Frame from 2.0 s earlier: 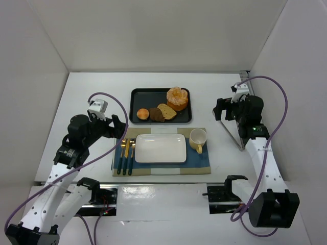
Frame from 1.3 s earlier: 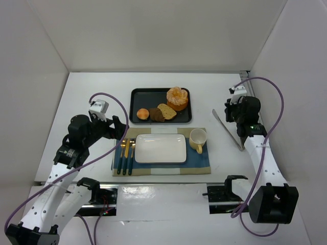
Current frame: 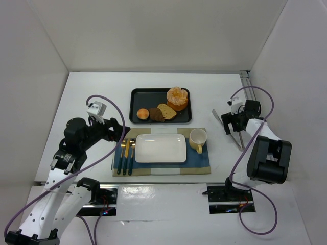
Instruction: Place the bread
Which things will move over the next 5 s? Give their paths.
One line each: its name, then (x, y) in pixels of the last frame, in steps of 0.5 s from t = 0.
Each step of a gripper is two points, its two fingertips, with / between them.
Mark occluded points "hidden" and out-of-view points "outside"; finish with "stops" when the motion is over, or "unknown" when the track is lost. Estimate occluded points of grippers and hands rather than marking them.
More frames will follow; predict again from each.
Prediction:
metal tongs: (232, 127) (233, 127) (234, 127) (234, 126) (228, 117) (222, 107) (215, 98) (209, 98) (203, 98) (197, 98) (194, 97)
robot's right gripper: (226, 130)/(240, 124) (224, 134)/(238, 129) (227, 133)/(235, 130) (231, 130)/(233, 129) (231, 106)/(234, 105) (221, 101)/(226, 98) (213, 102)/(219, 98) (203, 104)/(209, 100) (201, 101)/(206, 98) (196, 102)/(201, 99) (192, 102)/(198, 99)

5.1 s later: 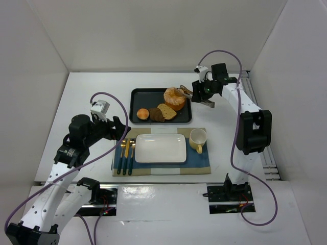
large round sugared bread: (175, 99) (174, 99) (173, 92) (166, 103) (163, 133) (160, 149) (161, 148) stops
metal tongs: (194, 96) (194, 97) (195, 91) (194, 100) (190, 123) (186, 134) (187, 135) (187, 134) (195, 129) (213, 121) (227, 117)
robot's right gripper: (192, 101)/(197, 98) (192, 101)/(195, 99) (193, 94)/(196, 93) (192, 102)/(195, 99) (190, 127)/(191, 124) (187, 138)/(187, 135) (187, 138)/(188, 135) (188, 139)/(189, 133) (189, 135)/(192, 128) (211, 108)/(218, 104) (222, 119)/(231, 117)

